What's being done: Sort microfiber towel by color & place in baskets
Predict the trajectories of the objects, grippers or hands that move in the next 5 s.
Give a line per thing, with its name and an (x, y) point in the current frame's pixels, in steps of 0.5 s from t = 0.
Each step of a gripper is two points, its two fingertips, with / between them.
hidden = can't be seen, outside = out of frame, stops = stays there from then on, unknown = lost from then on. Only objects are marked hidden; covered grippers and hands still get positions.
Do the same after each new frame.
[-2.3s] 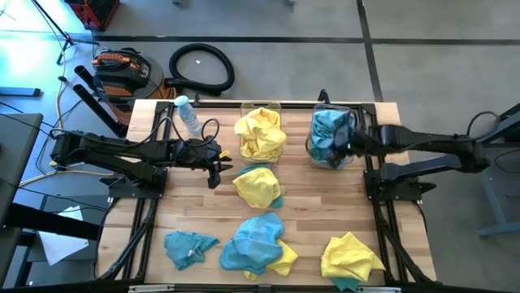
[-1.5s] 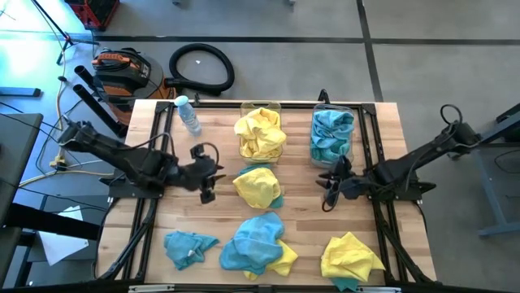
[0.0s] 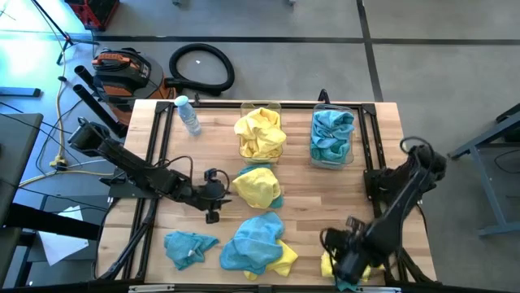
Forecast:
yellow microfiber towel: (350, 258) (350, 258) (345, 255) (321, 230) (292, 181) (279, 164) (267, 147) (260, 136) stops
teal microfiber towel: (346, 267) (346, 267) (344, 266) (338, 260) stops
robot's left gripper: (232, 195)/(232, 201) (231, 198)/(231, 203) (226, 191)/(226, 196) (224, 187)/(225, 193) (223, 185)/(224, 190) (220, 180)/(221, 186) (220, 180)/(221, 186) (220, 180)/(221, 186) (220, 180)/(221, 186) (223, 180)/(223, 185) (219, 188)/(221, 193)
robot's right gripper: (338, 254)/(340, 247) (337, 262)/(339, 255) (334, 252)/(334, 252) (330, 230)/(330, 230) (291, 164)/(291, 163) (256, 124)/(256, 124) (259, 145)/(259, 145) (258, 153)/(260, 149) (264, 142)/(267, 136) (288, 170)/(291, 164) (305, 187)/(309, 181)

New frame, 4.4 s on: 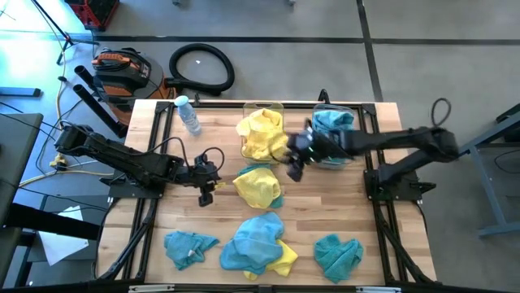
blue microfiber towel: (188, 248) (188, 248) (188, 248) (190, 248) (215, 231) (254, 199) (282, 183) (291, 175) (295, 164) (316, 143) (338, 122)
robot's left gripper: (221, 180)/(222, 186) (222, 183)/(223, 188) (196, 224)/(199, 229) (183, 239)/(186, 243) (209, 221)/(209, 221) (250, 183)/(250, 183) (295, 167)/(295, 167) (300, 162)/(300, 163) (289, 153)/(289, 159) (264, 159)/(263, 165) (232, 161)/(233, 166)
robot's right gripper: (281, 162)/(284, 155) (304, 187)/(308, 182) (307, 191)/(310, 185) (307, 189)/(310, 184) (305, 178)/(309, 172) (285, 181)/(287, 172) (280, 176)/(282, 161) (282, 170)/(282, 168) (292, 153)/(293, 153) (330, 116)/(330, 116) (345, 104)/(345, 104)

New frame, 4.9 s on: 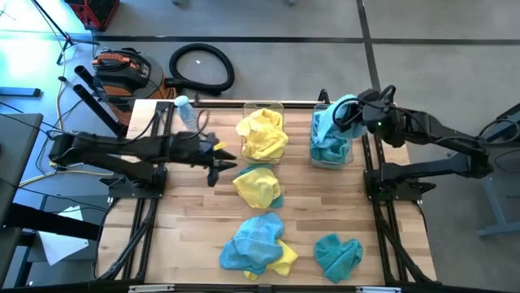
blue microfiber towel: (337, 120) (343, 127) (350, 133) (333, 130) (326, 130) (324, 132) (322, 133) stops
robot's left gripper: (237, 159)/(237, 164) (227, 160)/(228, 165) stops
robot's right gripper: (348, 99)/(348, 99) (343, 110)/(343, 110) (374, 112)/(374, 112) (340, 110)/(340, 110) (336, 121)/(336, 121) (336, 138)/(336, 138) (330, 144)/(332, 144) (333, 140)/(339, 136) (329, 136)/(335, 133) (331, 133)/(337, 130) (324, 138)/(329, 135)

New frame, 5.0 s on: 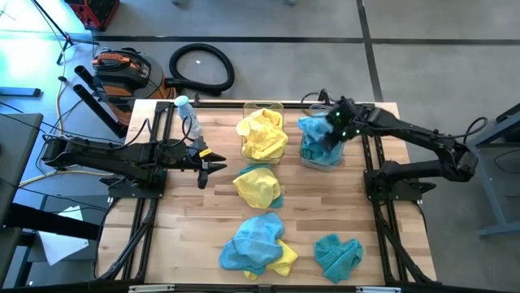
robot's right gripper: (324, 138)/(329, 135) (326, 138)/(331, 135) (328, 144)/(328, 143) (320, 150)/(321, 149) (324, 143)/(331, 139) (318, 122)/(325, 118) (346, 104)/(355, 101) (356, 83)/(366, 81) (332, 109)/(341, 105) (322, 115)/(330, 111) (318, 130)/(325, 126)

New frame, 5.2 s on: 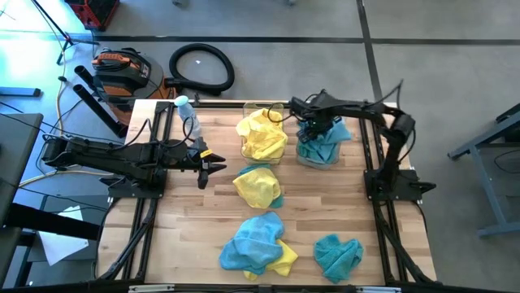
yellow microfiber towel: (258, 187) (258, 187) (258, 187) (258, 187) (258, 187) (258, 187) (258, 188) (260, 189) (262, 180) (268, 157) (269, 168)
teal microfiber towel: (262, 186) (262, 186) (262, 186) (262, 186) (262, 186) (262, 186) (262, 186) (262, 188) (263, 184) (264, 168) (262, 173)
robot's left gripper: (226, 161)/(227, 166) (226, 161)/(227, 166) (225, 162)/(226, 167) (225, 162)/(226, 167) (229, 161)/(230, 166) (250, 175)/(251, 181) (264, 178)/(265, 184) (262, 184)/(262, 187) (265, 174)/(265, 174) (267, 119)/(267, 119) (269, 167)/(269, 167)
robot's right gripper: (314, 136)/(321, 132) (312, 142)/(317, 137) (317, 138)/(323, 133) (323, 135)/(330, 130) (329, 161)/(336, 156) (321, 189)/(325, 182) (317, 191)/(321, 184) stops

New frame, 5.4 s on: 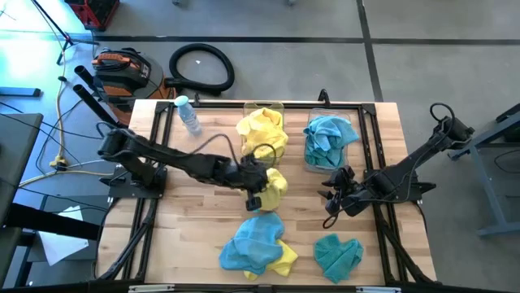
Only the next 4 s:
yellow microfiber towel: (266, 189) (272, 195) (273, 196) (275, 196) (275, 196) (275, 196) (275, 196) (271, 172) (272, 126)
robot's left gripper: (269, 184)/(269, 185) (272, 190)/(273, 194) (274, 195)/(274, 198) (282, 192)/(282, 192) (274, 183)/(274, 184) (258, 189)/(259, 194) (261, 192)/(261, 192) (271, 165)/(271, 165) (265, 95)/(265, 95)

